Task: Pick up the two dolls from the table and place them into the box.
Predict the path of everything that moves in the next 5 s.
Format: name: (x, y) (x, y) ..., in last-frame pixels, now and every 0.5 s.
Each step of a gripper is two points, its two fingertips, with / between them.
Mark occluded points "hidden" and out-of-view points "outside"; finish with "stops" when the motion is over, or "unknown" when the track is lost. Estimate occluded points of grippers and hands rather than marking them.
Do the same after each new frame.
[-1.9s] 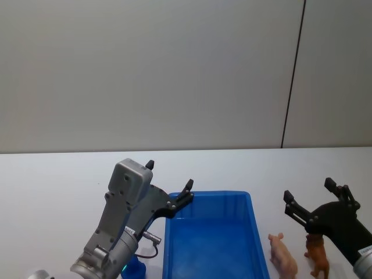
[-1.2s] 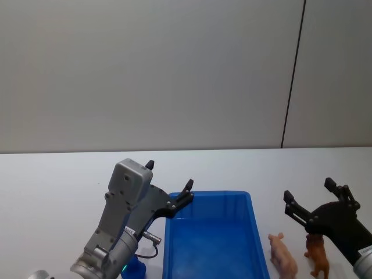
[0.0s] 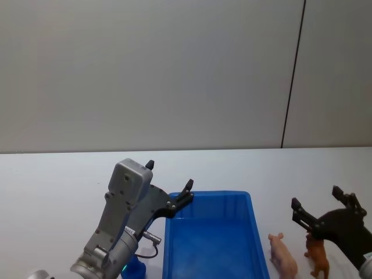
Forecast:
brown toy lion: (317, 253) (317, 253) (317, 253) (317, 253) (315, 248) (304, 225) (281, 206) (244, 201) (226, 218) (209, 236) (199, 249)
robot's right gripper: (294, 203)/(333, 191) (303, 223)/(341, 213) (306, 247)/(344, 238) (303, 262)/(334, 255) (309, 264)/(322, 260) (307, 242)/(318, 239) (280, 217)/(291, 213) (234, 214)/(247, 206) (213, 221)/(240, 203) (227, 221)/(261, 202) (255, 225)/(291, 209)

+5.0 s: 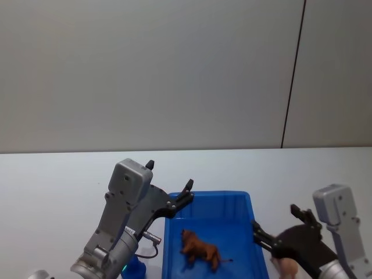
pink toy pig: (283, 257) (283, 257) (283, 257) (283, 255) (284, 250) (277, 224) (246, 210) (223, 249) stops
robot's left gripper: (151, 163)/(188, 182) (151, 163)/(188, 182) (151, 163)/(188, 182) (151, 163)/(188, 182) (151, 163)/(188, 182) (151, 163)/(188, 182) (151, 163)/(188, 182) (151, 163)/(188, 182) (151, 163)/(188, 182) (151, 164)/(188, 182) (137, 176)/(174, 191)
robot's right gripper: (255, 225)/(291, 209) (272, 242)/(308, 228) (273, 259)/(308, 245) (273, 268)/(296, 258) (278, 264)/(291, 258) (270, 236)/(283, 230) (240, 218)/(255, 210) (225, 219)/(255, 204) (250, 214)/(286, 201) (274, 216)/(312, 206) (281, 217)/(319, 208)

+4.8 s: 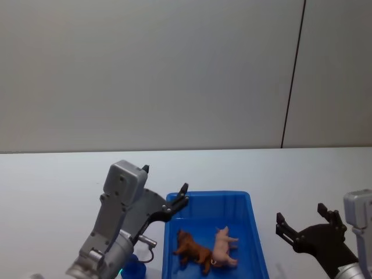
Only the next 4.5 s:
blue toy figure: (134, 268) (134, 268) (134, 268) (134, 268) (134, 268) (134, 260) (134, 251) (139, 244) (160, 252) (182, 259)
robot's left gripper: (146, 169)/(183, 186) (128, 188)/(165, 201) (117, 212)/(155, 223) (111, 229)/(148, 239) (109, 240)/(146, 250) (116, 252)/(141, 258) (123, 255)/(133, 258) (135, 225)/(143, 228) (162, 201)/(167, 203) (189, 186)/(208, 198)

